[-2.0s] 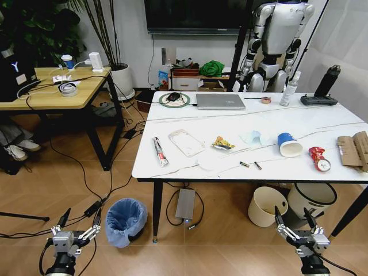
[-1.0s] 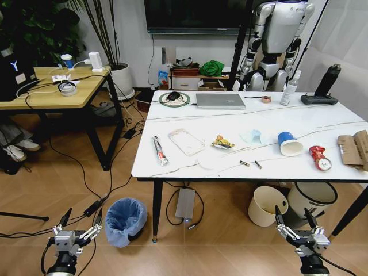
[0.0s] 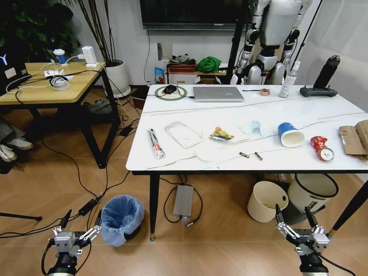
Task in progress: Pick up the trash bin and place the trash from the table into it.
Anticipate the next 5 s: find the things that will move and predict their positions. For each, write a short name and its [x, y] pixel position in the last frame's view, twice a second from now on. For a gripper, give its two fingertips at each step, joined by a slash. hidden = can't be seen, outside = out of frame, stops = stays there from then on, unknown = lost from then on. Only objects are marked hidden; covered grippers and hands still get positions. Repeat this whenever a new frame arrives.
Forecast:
trash bin with blue liner: [122, 220] [121, 220] [117, 219] [116, 218] [114, 217] [113, 215] [112, 214] [111, 212] [110, 210] [108, 208] [107, 206]
white plastic cup lid: [206, 153] [205, 149] [204, 145] [203, 141] [203, 136] [203, 132] [203, 127] [204, 122] [205, 117] [205, 111] [206, 105]
clear plastic packaging tray: [183, 135] [182, 131] [180, 127] [179, 123] [178, 119] [178, 116] [178, 111] [178, 107] [178, 101] [178, 96] [177, 91]
robot's left gripper: [72, 212]/[99, 211] [72, 215]/[99, 214] [70, 218]/[97, 216] [69, 220]/[96, 217] [69, 221]/[96, 218] [68, 222]/[95, 219] stops
robot's right gripper: [304, 209]/[279, 208] [302, 209]/[277, 208] [299, 209]/[274, 208] [298, 209]/[273, 208] [298, 208]/[274, 207] [298, 208]/[273, 207] stops

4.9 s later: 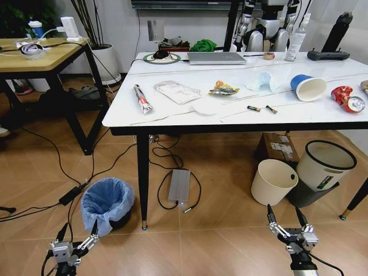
trash bin with blue liner: [108, 206] [107, 205] [105, 203] [105, 201] [105, 201] [105, 201] [105, 202] [105, 203] [106, 202] [110, 218] [131, 230]
white plastic cup lid: [206, 106] [207, 101] [208, 95] [209, 91] stops
clear plastic packaging tray: [177, 92] [177, 87] [177, 82] [177, 78] stops
robot's left gripper: [68, 225]/[95, 221] [68, 226]/[95, 222] [67, 226]/[94, 222] [47, 216]/[76, 211] [45, 208]/[68, 195] [70, 200]/[88, 189] [79, 206]/[97, 196] [79, 207]/[91, 200] [83, 204]/[85, 202] [87, 212]/[87, 212] [95, 219]/[95, 219]

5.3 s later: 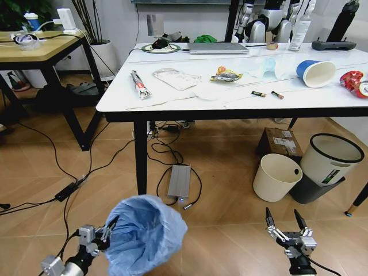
trash bin with blue liner: [146, 236] [159, 237] [168, 238] [178, 240] [180, 240] [181, 240] [181, 241] [183, 241] stops
white plastic cup lid: [209, 91] [209, 91] [208, 94] [208, 98] [207, 103] [206, 110] [205, 116] [204, 122] [203, 128] [203, 133] [202, 137]
clear plastic packaging tray: [177, 78] [177, 78] [177, 81] [177, 84] [177, 90] [177, 95] [177, 101] [178, 107] [178, 112] [178, 117] [178, 121]
robot's left gripper: [117, 217]/[117, 217] [128, 218]/[129, 218] [136, 221]/[136, 221] [145, 221]/[145, 221] [147, 226]/[147, 226] [144, 225]/[144, 225] [148, 225]/[148, 225] [149, 226]/[149, 226] [149, 227]/[149, 227] stops
robot's right gripper: [294, 211]/[269, 211] [294, 212]/[269, 211] [289, 209]/[265, 209] [290, 208]/[266, 208] [293, 208]/[268, 208] [289, 204]/[265, 204] stops

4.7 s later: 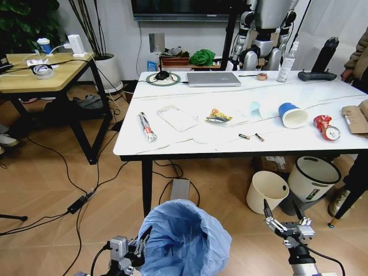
trash bin with blue liner: [185, 243] [186, 243] [186, 244] [186, 244] [186, 244] [183, 247] [180, 247] [175, 244] [171, 242] [164, 247] [149, 248]
white plastic cup lid: [202, 135] [202, 139] [202, 143] [202, 147] [201, 151] [201, 155] [200, 159] stops
clear plastic packaging tray: [178, 118] [178, 122] [178, 126] [178, 130] [178, 134] [178, 138] [177, 141] stops
robot's left gripper: [150, 228]/[150, 228] [151, 229]/[151, 229] [152, 230]/[152, 230] [152, 229]/[152, 229] [152, 230]/[152, 230] [150, 233]/[151, 233] [149, 232]/[149, 232] [144, 231]/[144, 231] [139, 227]/[140, 227] [130, 237]/[130, 237] [113, 242]/[113, 242]
robot's right gripper: [292, 202]/[267, 202] [291, 202]/[267, 202] [292, 201]/[267, 202] [292, 201]/[267, 201] [292, 201]/[267, 201] [292, 201]/[267, 201] [293, 201]/[268, 201] [294, 194]/[268, 194] [297, 179]/[269, 181] [276, 135]/[253, 139] [228, 138]/[209, 143]

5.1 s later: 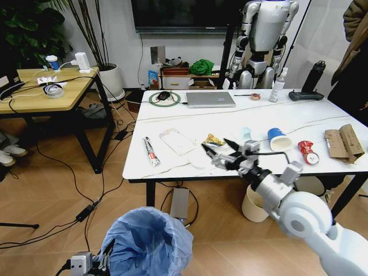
trash bin with blue liner: [147, 248] [143, 248] [143, 246] [144, 245] [144, 244] [145, 245] [147, 245] [149, 243] stops
white plastic cup lid: [200, 160] [200, 160] [200, 160] [200, 160] [200, 160] [193, 158] [170, 161] [162, 199] [153, 238] [149, 254] [149, 254]
robot's left gripper: [113, 242]/[113, 242] [109, 244]/[109, 244] [109, 240]/[109, 240] [110, 240]/[110, 240] [110, 240]/[110, 240] [111, 240]/[112, 240] [114, 240]/[114, 240] [117, 235]/[117, 235] stops
robot's right gripper: [224, 140]/[206, 146] [204, 152]/[187, 160] [197, 150]/[181, 160] [201, 157]/[185, 167] [197, 160]/[189, 165] [194, 163]/[194, 163] [151, 164]/[151, 164] [129, 222]/[129, 222] [141, 222]/[139, 233] [176, 139]/[161, 152] [186, 133]/[171, 149]

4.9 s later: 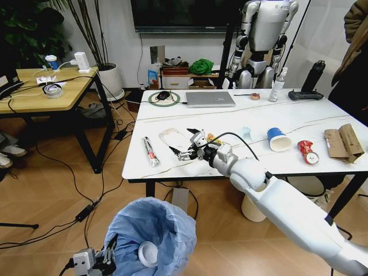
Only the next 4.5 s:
trash bin with blue liner: [150, 241] [149, 240] [148, 240] [149, 240] [151, 239] [149, 237] [146, 234] [145, 234] [144, 234] [141, 235]
white plastic cup lid: [149, 254] [147, 254] [147, 253] [148, 253] [150, 252] [148, 249] [146, 246] hidden hidden hidden
clear plastic packaging tray: [177, 141] [177, 141] [177, 141] [174, 143] [162, 122] [123, 176] [108, 211] [126, 234] [135, 247] [132, 248]
robot's left gripper: [116, 236]/[116, 236] [114, 236]/[114, 236] [114, 235]/[114, 235] [114, 236]/[114, 235] [116, 234]/[116, 234] [117, 233]/[117, 233] [110, 228]/[110, 228] [110, 228]/[111, 228] [112, 230]/[113, 230] [107, 230]/[108, 230]
robot's right gripper: [187, 132]/[172, 147] [188, 136]/[175, 151] [186, 140]/[180, 148] [183, 148]/[183, 148] [181, 123]/[181, 123] [148, 184]/[148, 185] [142, 214]/[142, 214] [150, 211]/[147, 222] [164, 156]/[150, 174] [166, 148]/[147, 157]

